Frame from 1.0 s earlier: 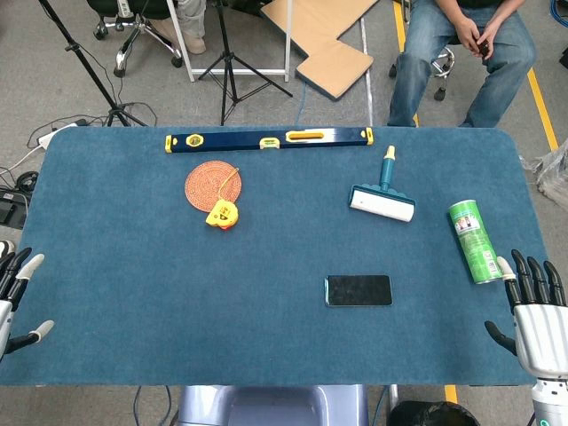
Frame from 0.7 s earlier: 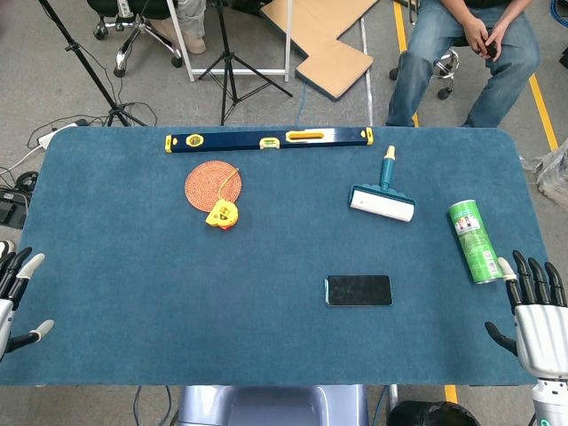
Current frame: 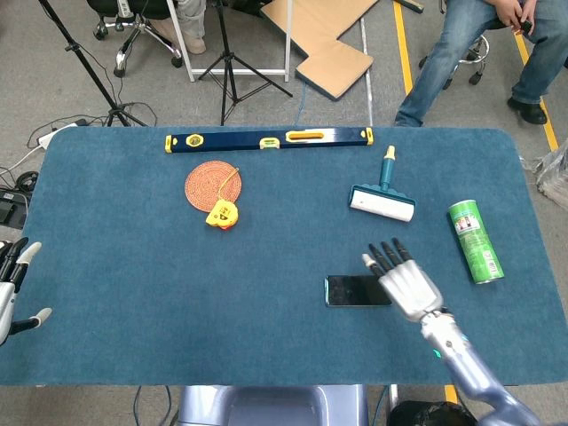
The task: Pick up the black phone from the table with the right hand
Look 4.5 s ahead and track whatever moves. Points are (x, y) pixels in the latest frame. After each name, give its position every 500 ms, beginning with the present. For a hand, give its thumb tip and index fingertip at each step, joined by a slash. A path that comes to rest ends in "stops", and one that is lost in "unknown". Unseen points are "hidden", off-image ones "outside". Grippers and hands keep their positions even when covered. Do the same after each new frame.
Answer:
black phone with light blue back: (359, 290) (359, 290) (359, 290) (360, 292) (355, 288) (340, 277) (336, 256) (341, 255) (335, 262) (341, 265)
left robot hand: (49, 311)/(39, 244) (44, 305)/(32, 240) (49, 305)/(38, 241) (51, 306)/(40, 241) (51, 307)/(42, 241) (51, 308)/(43, 242) (53, 309)/(44, 244) (56, 311)/(48, 245) stops
right robot hand: (383, 296)/(365, 256) (321, 298)/(300, 269) (335, 303)/(314, 271) (346, 306)/(328, 275) (344, 304)/(326, 273) (340, 297)/(321, 255) (335, 279)/(334, 229) (338, 270)/(350, 225) (335, 271)/(348, 231) (347, 266)/(362, 226)

